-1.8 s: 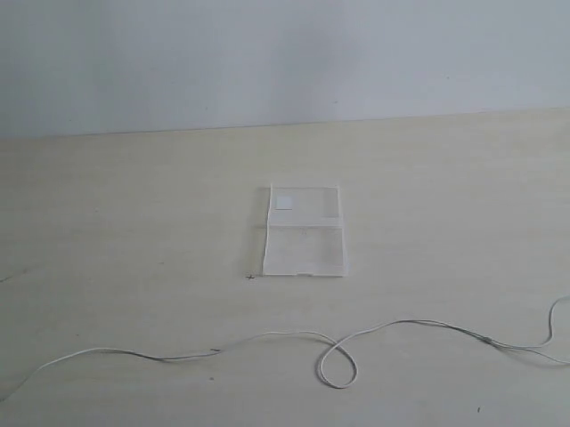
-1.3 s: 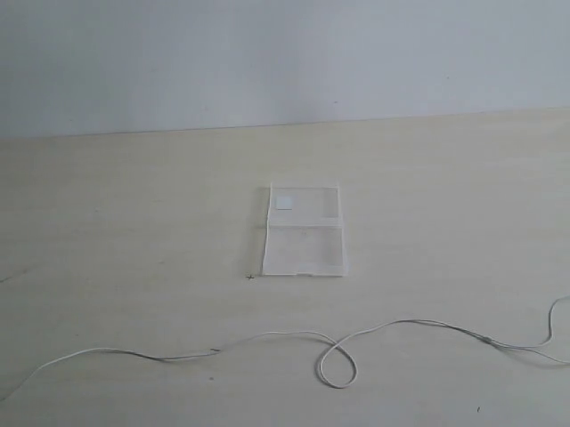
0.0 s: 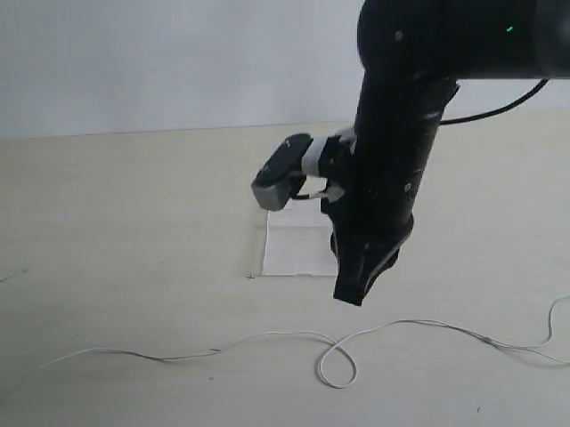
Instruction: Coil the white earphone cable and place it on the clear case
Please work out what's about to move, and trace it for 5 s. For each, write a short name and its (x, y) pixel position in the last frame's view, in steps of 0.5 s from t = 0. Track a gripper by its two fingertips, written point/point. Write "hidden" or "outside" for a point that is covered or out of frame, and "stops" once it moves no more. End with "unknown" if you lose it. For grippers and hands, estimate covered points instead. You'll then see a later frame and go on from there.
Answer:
white earphone cable: (326, 345) (326, 345) (326, 345) (326, 345) (327, 346) (348, 267) (366, 197) (372, 166) (385, 149) (398, 132) (389, 124)
robot's right gripper: (351, 286)/(351, 285) (329, 353)/(343, 319) (314, 355)/(330, 323) (310, 345)/(321, 325) (321, 350)/(321, 349) (319, 213)/(320, 212) (323, 66)/(324, 65) outside outside stops

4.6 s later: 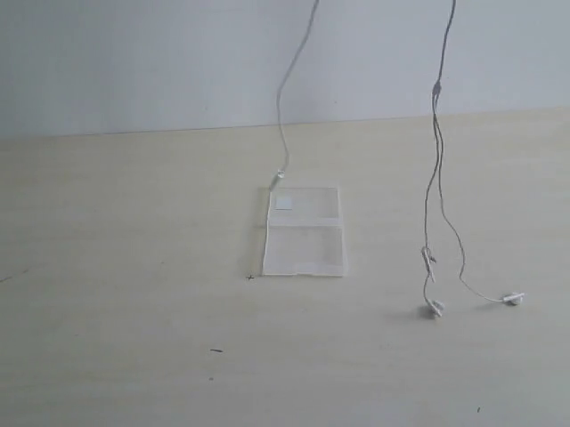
white earphone cable: (401, 129) (386, 123) (371, 117) (356, 111) (384, 126) (375, 123) (372, 123) (386, 123) (414, 129) (436, 129) (429, 132)
robot's left gripper: outside outside (63, 204)/(65, 207) (196, 144)/(219, 168) (296, 121)/(338, 157) (343, 106)/(392, 140) (380, 143)/(430, 181) (417, 143)/(422, 146) (422, 149)/(433, 155) (432, 150)/(439, 154) (402, 137)/(448, 161)

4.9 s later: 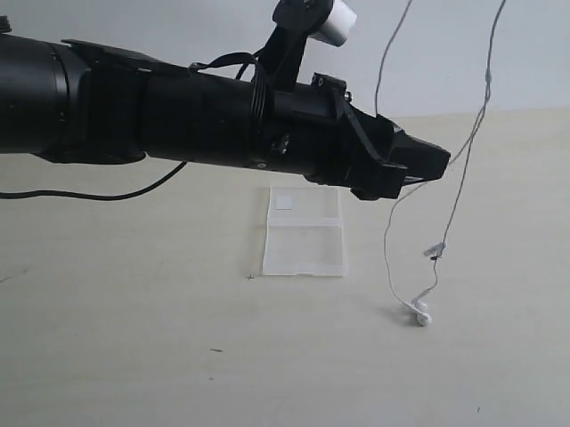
white earphone cable: (432, 129) (415, 142) (384, 128) (316, 108) (206, 83) (139, 126) (79, 173) (52, 205) (54, 230) (57, 218) (67, 201)
robot's left gripper: (408, 139)/(453, 163) (425, 147)/(474, 173) (464, 147)/(464, 148) (332, 51)/(332, 51) outside outside outside outside outside outside outside
robot's right gripper: outside outside outside outside outside (317, 228)/(318, 227) (155, 287)/(199, 236) (156, 258)/(204, 201) (115, 170)/(166, 104) (67, 208)/(127, 131) (3, 207)/(60, 129)

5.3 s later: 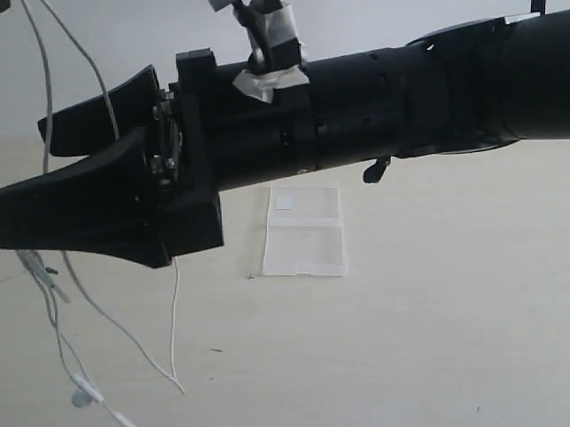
white earphone cable: (80, 209) (94, 196) (129, 172) (165, 148) (200, 125) (214, 102) (205, 89) (214, 102) (313, 89) (297, 133) (287, 163)
robot's left gripper: outside outside outside outside (17, 18)/(18, 17) (86, 113)/(87, 114) (160, 106)/(160, 106) (161, 107)/(187, 129) (30, 96)/(69, 129) (24, 231)/(24, 232) outside
robot's right gripper: outside/(34, 142) outside/(11, 193) outside/(7, 151) (27, 155)/(33, 151) (178, 127)/(183, 123) (201, 13)/(208, 10) outside outside outside (281, 65)/(286, 63) (281, 105)/(285, 105)

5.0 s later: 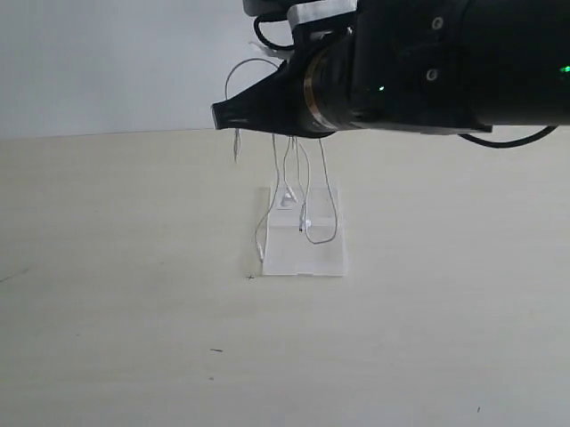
white earphone cable: (287, 163) (295, 184) (300, 198) (304, 202) (311, 217) (310, 226) (307, 229) (304, 230) (307, 227) (321, 224) (329, 227)
robot's right gripper: (281, 105)/(285, 105) (305, 128)/(309, 128) (300, 154)/(305, 154) (303, 147)/(307, 147) (303, 172)/(307, 172) (309, 198)/(312, 198) (304, 210)/(307, 210) (267, 208)/(316, 214) (292, 190)/(342, 191) (317, 198)/(368, 194) (258, 146)/(312, 151)

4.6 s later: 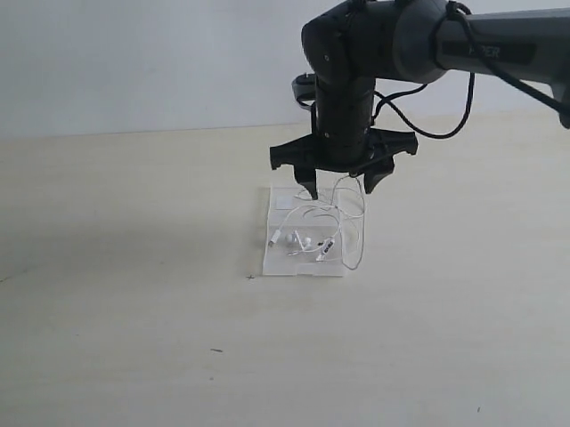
white earphone cable: (323, 224) (331, 228) (335, 230) stops
robot's right gripper: (315, 194)/(366, 190) (261, 146)/(314, 148) (359, 134)/(363, 133) (479, 217)/(480, 217) (493, 193)/(494, 193) outside outside outside outside outside outside

